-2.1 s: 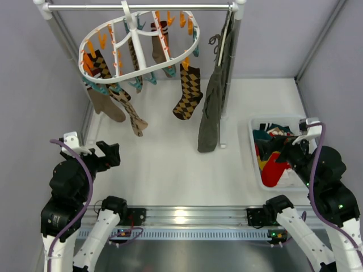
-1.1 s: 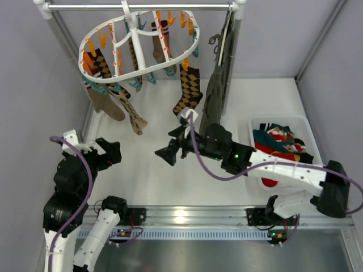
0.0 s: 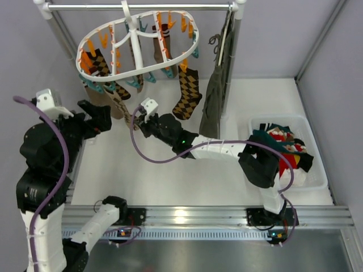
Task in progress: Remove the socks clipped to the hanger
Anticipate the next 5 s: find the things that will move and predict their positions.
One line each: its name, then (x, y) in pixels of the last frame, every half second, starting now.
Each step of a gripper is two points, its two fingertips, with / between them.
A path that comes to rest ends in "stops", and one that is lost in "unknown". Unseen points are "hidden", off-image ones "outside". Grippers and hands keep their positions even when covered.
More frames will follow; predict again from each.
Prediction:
tan argyle sock: (121, 109) (122, 112) (117, 111) (115, 112) (116, 112) (114, 113) (118, 126) (139, 162) (178, 151) (235, 136) (273, 136)
dark brown argyle sock: (188, 95) (185, 96) (190, 92) (185, 97) (185, 99) (180, 102) (185, 98) (179, 104) (187, 96) (184, 98) (193, 89)
robot's left gripper: (85, 112)/(109, 105) (83, 96)/(108, 88) (89, 94)/(115, 88) (88, 96)/(114, 90) (91, 94)/(115, 88) (94, 91)/(109, 87) (101, 88)/(107, 87) (101, 88)/(109, 86) (94, 103)/(120, 97) (104, 135)/(127, 132) (106, 147)/(127, 143)
robot's right gripper: (134, 121)/(134, 121) (131, 138)/(131, 138) (125, 132)/(126, 132) (123, 137)/(124, 136) (123, 137)/(123, 136) (121, 140)/(121, 139) (121, 143)/(122, 142) (139, 154)/(139, 153) (181, 145)/(182, 144) (245, 129)/(246, 129) (281, 122)/(282, 122)

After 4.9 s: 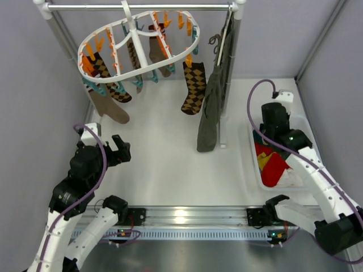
tan argyle sock: (271, 136) (281, 135) stops
dark brown argyle sock: (195, 88) (187, 91) (196, 83) (193, 86) (191, 88) (189, 88) (186, 87) (185, 89) (170, 99) (150, 108) (139, 113)
brown sock with striped cuff: (106, 105) (99, 105) (108, 109) (104, 109) (103, 107) (102, 106) (102, 106) (104, 105) (98, 98) (99, 84) (100, 76)
olive green shorts: (216, 88) (216, 88) (216, 88) (216, 88) (216, 87) (218, 83) (220, 82) (220, 82) (218, 83) (216, 86) (216, 87)
robot's left gripper: (107, 147)/(128, 144) (105, 149)/(126, 144) (101, 151)/(122, 144) (97, 151)/(117, 142) (93, 150)/(113, 140) (93, 150)/(114, 140) (94, 150)/(115, 140) (100, 149)/(120, 141) (121, 126)/(140, 132) (120, 96)/(142, 98) (98, 92)/(124, 89)
robot's right gripper: (277, 122)/(278, 122) (272, 121)/(294, 129) (216, 128)/(232, 123) (165, 148)/(177, 132) (153, 114)/(174, 107) (178, 100)/(199, 100) (174, 99)/(190, 96) (178, 103)/(179, 103) (161, 121)/(162, 121) (141, 130)/(142, 129) (126, 137)/(126, 136)

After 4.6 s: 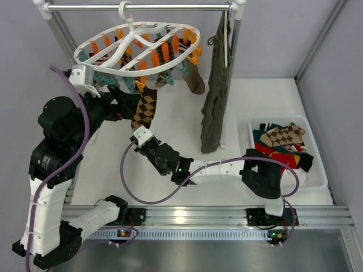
dark brown argyle sock: (144, 110) (137, 114) (130, 117) (125, 119) (124, 119) (125, 122) (140, 136) (172, 153) (224, 139) (266, 128) (279, 128)
brown sock with striped cuff: (99, 82) (100, 73) (102, 64) (104, 57) (109, 56) (106, 52) (109, 53) (108, 68) (106, 70) (106, 75) (104, 83)
robot's left gripper: (115, 93)/(139, 94) (92, 92)/(119, 88) (98, 91)/(123, 89) (104, 90)/(125, 89) (107, 88)/(125, 87) (114, 88)/(121, 87) (115, 88)/(121, 87) (95, 97)/(120, 91) (89, 119)/(114, 113) (97, 138)/(120, 132) (101, 145)/(123, 140)
robot's right gripper: (136, 131)/(137, 131) (125, 138)/(126, 137) (122, 138)/(123, 137) (121, 140)/(122, 139) (121, 142)/(121, 141) (120, 143)/(120, 142) (141, 157)/(141, 156) (170, 146)/(171, 145) (227, 132)/(228, 131) (277, 118)/(278, 118) (285, 136)/(286, 136)

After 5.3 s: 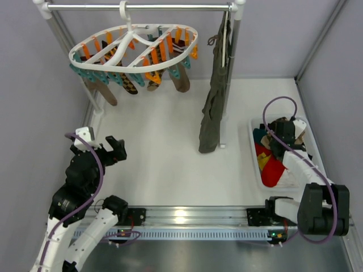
brown sock with striped cuff: (99, 84) (100, 85) (99, 93) (100, 96) (100, 99) (100, 100) (98, 99) (96, 96) (95, 96) (103, 105) (117, 115)
white oval clip hanger: (133, 49) (134, 48) (134, 48) (135, 47) (136, 47) (138, 47) (139, 47) (140, 47) (137, 47) (139, 47) (145, 48)
robot's left gripper: (100, 145)/(122, 140) (104, 140)/(125, 135) (116, 110)/(135, 110) (122, 118)/(142, 115) (116, 137)/(135, 128) (117, 124)/(134, 115) (102, 120)/(118, 111) (101, 109)/(118, 103) (107, 104)/(107, 104) (123, 121)/(123, 121) (139, 133)/(139, 133)
robot's right gripper: (277, 144)/(279, 145) (278, 127)/(297, 140) (270, 121)/(290, 130) (249, 127)/(265, 127) (242, 134)/(253, 125) (235, 146)/(243, 133) (229, 150)/(238, 135) (227, 153)/(235, 136) (226, 153)/(235, 136) (230, 151)/(239, 133) (236, 148)/(246, 129)

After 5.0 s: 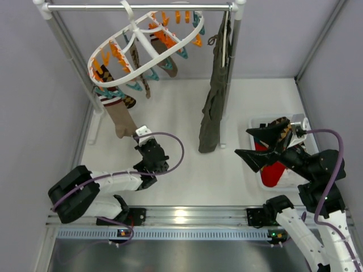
brown sock with striped cuff: (119, 116) (128, 115) (127, 112) (138, 107) (137, 109) (136, 112) (136, 115) (134, 116) (136, 117) (144, 115) (154, 116)
robot's left gripper: (140, 134)/(140, 134) (151, 134)/(151, 134) (149, 123)/(149, 123) (163, 116)/(163, 116) (165, 120)/(165, 120) (160, 126)/(160, 126) (161, 127)/(161, 127) (160, 127)/(160, 127) (144, 133)/(166, 131) (144, 146)/(165, 145) (131, 150)/(152, 146)
robot's right gripper: (236, 148)/(246, 129) (235, 146)/(245, 127) (233, 146)/(241, 127) (218, 139)/(226, 122) (174, 141)/(186, 118) (138, 135)/(152, 114) (131, 128)/(146, 109) (136, 120)/(138, 117) (136, 119)/(136, 118) (144, 112)/(145, 111) (154, 118)/(155, 117)

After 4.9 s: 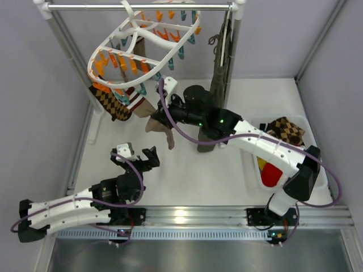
brown sock with striped cuff: (150, 116) (169, 119) (179, 119) (181, 121) (182, 124) (179, 125) (188, 142) (215, 149) (247, 146) (264, 144) (261, 147)
robot's left gripper: (133, 150)/(154, 147) (126, 139)/(148, 134) (141, 122)/(164, 122) (150, 105)/(172, 104) (151, 93)/(169, 93) (152, 87)/(164, 87) (156, 86)/(160, 86) (155, 89)/(168, 89) (146, 97)/(165, 98) (142, 105)/(162, 106) (141, 107)/(161, 108)
robot's right gripper: (152, 116)/(152, 115) (171, 116)/(171, 116) (180, 119)/(181, 118) (180, 123)/(181, 122) (179, 124)/(179, 124) (177, 128)/(177, 127) (179, 135)/(179, 135) (209, 138)/(209, 138) (247, 129)/(248, 129) (275, 123)/(276, 123) (259, 129)/(281, 132)

